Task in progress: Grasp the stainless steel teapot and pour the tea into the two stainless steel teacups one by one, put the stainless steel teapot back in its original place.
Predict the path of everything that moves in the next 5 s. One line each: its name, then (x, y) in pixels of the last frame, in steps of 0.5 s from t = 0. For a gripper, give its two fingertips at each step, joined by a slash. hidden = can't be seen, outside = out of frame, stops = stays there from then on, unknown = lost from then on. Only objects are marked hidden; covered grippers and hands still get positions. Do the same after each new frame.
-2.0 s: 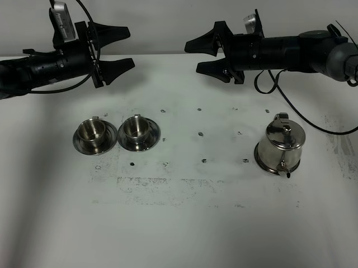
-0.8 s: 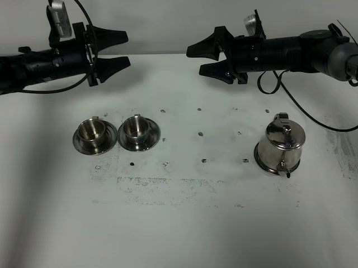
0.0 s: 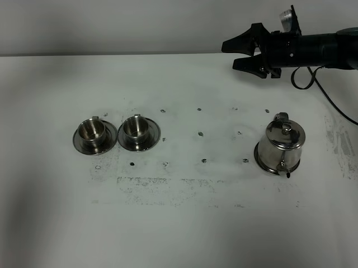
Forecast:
right gripper: (233, 65)/(222, 47) (237, 64)/(226, 48) (242, 62)/(230, 47) (247, 59)/(236, 45) (253, 56)/(241, 42) (255, 57)/(243, 43) (256, 60)/(244, 48) (256, 61)/(244, 49) (257, 64)/(244, 53) (258, 58)/(244, 50) (254, 29)/(245, 28)

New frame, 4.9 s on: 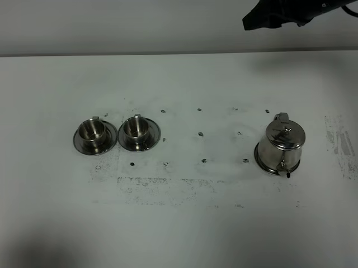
right gripper: (258, 25)/(244, 25) (234, 52)/(246, 45) (234, 83)/(258, 71) (250, 102)/(276, 88) (257, 111)/(285, 99) (248, 117)/(276, 106) (232, 123)/(258, 114) (237, 130)/(263, 120) (246, 130)/(273, 120) (255, 131)/(281, 120) (265, 129)/(289, 121)

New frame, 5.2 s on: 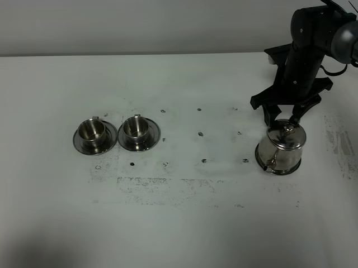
right gripper: (270, 128)/(294, 121) (281, 110)/(311, 100) (285, 105)/(314, 94) (289, 107)/(315, 94) (296, 116)/(323, 102) (304, 123)/(333, 107) (314, 127)/(344, 114) (320, 135)/(353, 125) (319, 145)/(352, 136) (316, 151)/(349, 143) (326, 152)/(354, 144)

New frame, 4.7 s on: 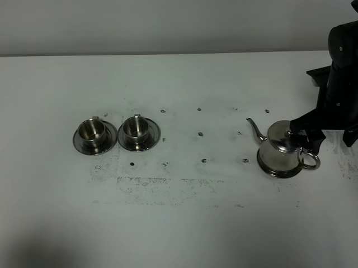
right gripper: (315, 154)/(348, 146) (331, 151)/(356, 143) (351, 164)/(357, 153) (350, 166)/(357, 152) (343, 162)/(357, 147) (330, 163)/(355, 148) (325, 171)/(350, 154) (322, 173)/(343, 156) (318, 175)/(336, 158) (313, 174)/(330, 158) (313, 175)/(329, 157)

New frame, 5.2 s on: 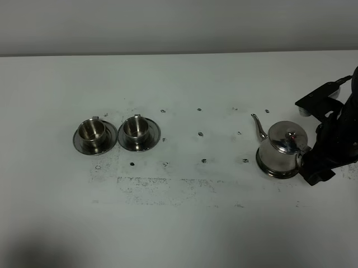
stainless steel teapot: (284, 148) (284, 148) (284, 148) (284, 148) (284, 148) (284, 146) (286, 143) (287, 140) (273, 120) (249, 98) (217, 81)
right gripper: (314, 176)/(331, 158) (310, 172)/(326, 154) (309, 171)/(324, 154) (308, 169)/(321, 155) (308, 165)/(318, 155) (311, 160)/(314, 155) (309, 159)/(312, 154) (310, 154)/(314, 150) (298, 130)/(301, 126) (275, 104)/(278, 99) (242, 84)/(244, 79)

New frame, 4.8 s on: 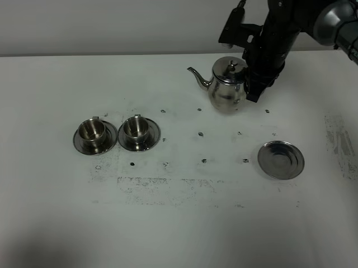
stainless steel teapot: (228, 84) (201, 76) (186, 81) (172, 80) (151, 76) (134, 72) (131, 75) (125, 74) (122, 81) (119, 87) (118, 89)
right gripper: (253, 87)/(256, 83) (225, 79)/(227, 74) (211, 81)/(212, 76) (196, 78)/(196, 74) (175, 73)/(175, 69) (157, 68)/(157, 63) (153, 68)/(152, 63) (145, 64)/(143, 60) (140, 69)/(138, 65) (135, 75)/(133, 70) (133, 76)/(130, 72)

